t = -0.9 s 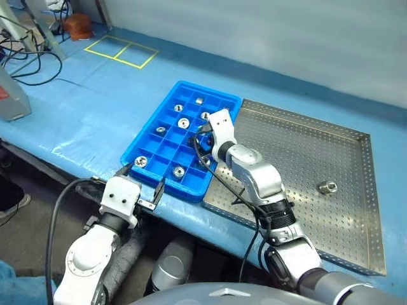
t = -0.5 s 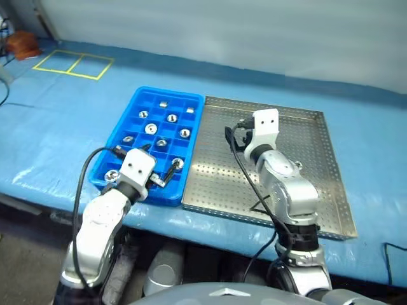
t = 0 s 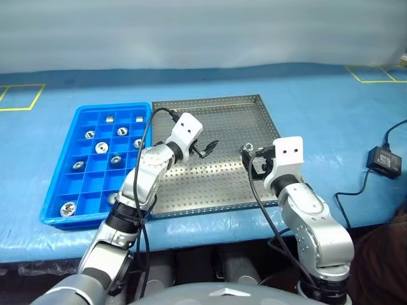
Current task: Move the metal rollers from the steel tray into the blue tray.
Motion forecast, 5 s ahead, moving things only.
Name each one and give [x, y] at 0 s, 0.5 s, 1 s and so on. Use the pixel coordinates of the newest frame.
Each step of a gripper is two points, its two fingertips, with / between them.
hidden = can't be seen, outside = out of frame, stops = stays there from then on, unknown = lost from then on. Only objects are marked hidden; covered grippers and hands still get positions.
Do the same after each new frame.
metal roller: [247, 149] [237, 152] [227, 154] [219, 156] [218, 156] hidden hidden hidden hidden [104, 180] [105, 180]
left gripper: [196, 129]/[219, 140] [204, 135]/[225, 143] [212, 140]/[232, 146] [219, 147]/[235, 148] [222, 148]/[231, 147] [174, 129]/[183, 129] [114, 154]/[128, 154] [108, 169]/[123, 169] [117, 147]/[150, 147] [149, 146]/[174, 162] [159, 155]/[180, 173]
right gripper: [242, 150]/[275, 146] [242, 154]/[275, 152] [241, 158]/[274, 157] [241, 161]/[273, 161] [240, 158]/[273, 159] [218, 151]/[249, 145] [187, 156]/[213, 144] [182, 158]/[209, 145] [201, 155]/[228, 145] [214, 171]/[239, 157] [213, 178]/[236, 162]

